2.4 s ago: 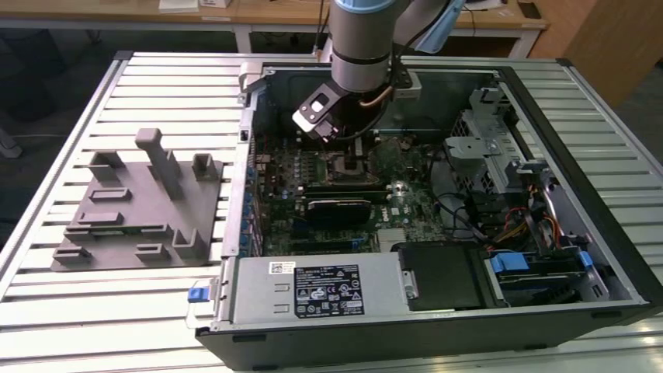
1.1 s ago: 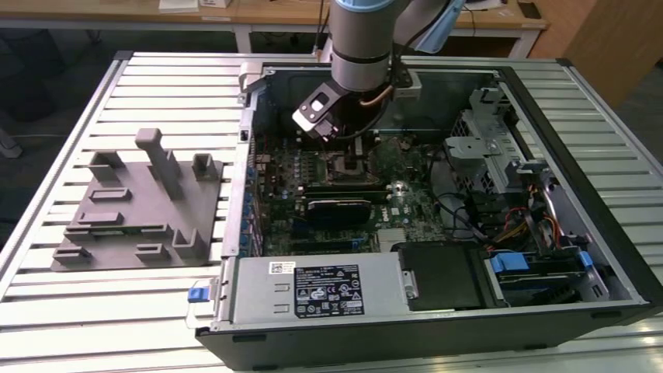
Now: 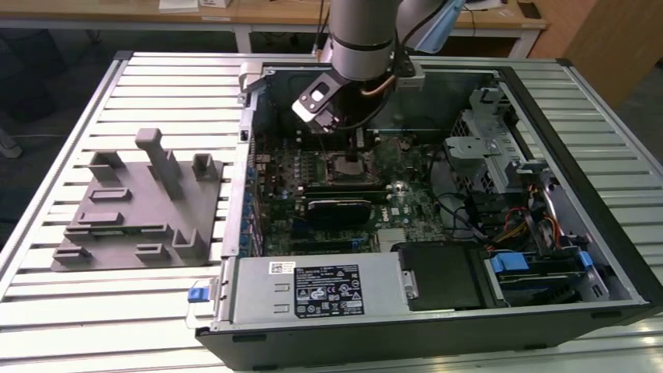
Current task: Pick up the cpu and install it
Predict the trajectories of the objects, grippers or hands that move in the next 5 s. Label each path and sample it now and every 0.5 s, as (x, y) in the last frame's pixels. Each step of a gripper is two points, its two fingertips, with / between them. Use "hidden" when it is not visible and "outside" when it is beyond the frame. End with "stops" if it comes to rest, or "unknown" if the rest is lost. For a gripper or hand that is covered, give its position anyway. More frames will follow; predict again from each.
gripper: (350, 164)/(350, 164) (351, 160)/(351, 159) (353, 155)/(353, 155) (353, 153)/(353, 153) (353, 153)/(353, 153) (353, 153)/(353, 153) (353, 153)/(353, 153) (354, 150)/(354, 150) (355, 146)/(354, 146) stops

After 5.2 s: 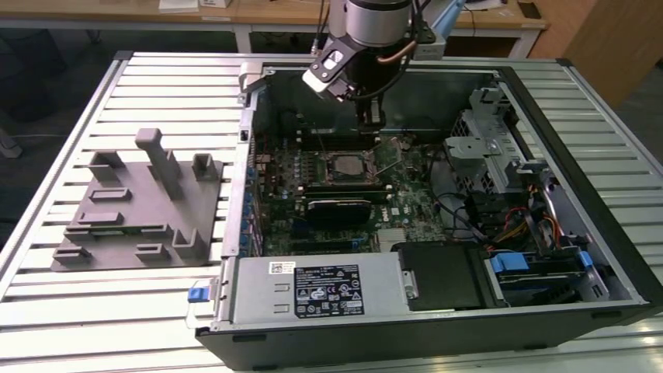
gripper: (361, 146)/(361, 145) (370, 145)/(370, 145) (379, 145)/(379, 145) (387, 145)/(387, 145) (395, 145)/(395, 145) (403, 145)/(403, 145) (407, 147)/(407, 147) (408, 150)/(408, 150) (409, 153)/(409, 153) stops

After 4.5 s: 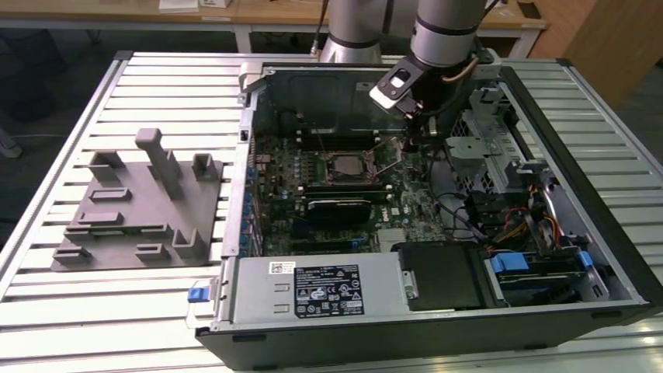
metal CPU socket retention bracket: (386, 156) (386, 156) (385, 155) (382, 153) (379, 152) (375, 151) (366, 152) (355, 161) (350, 165) stops
gripper: (408, 155)/(408, 155) (405, 155)/(405, 155) (400, 155)/(400, 155) (396, 155)/(396, 155) (391, 154)/(391, 154) (386, 154)/(385, 154) (379, 153)/(379, 153) (375, 153)/(375, 152) (373, 152)/(373, 152) (371, 152)/(371, 152) (366, 153)/(366, 153)

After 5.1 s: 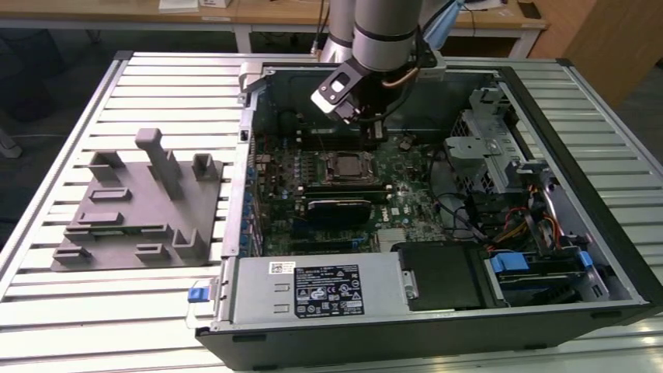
gripper: (365, 154)/(365, 154) (361, 156)/(361, 156) (357, 159)/(356, 159) (352, 162)/(352, 162) (348, 164)/(348, 163) stops

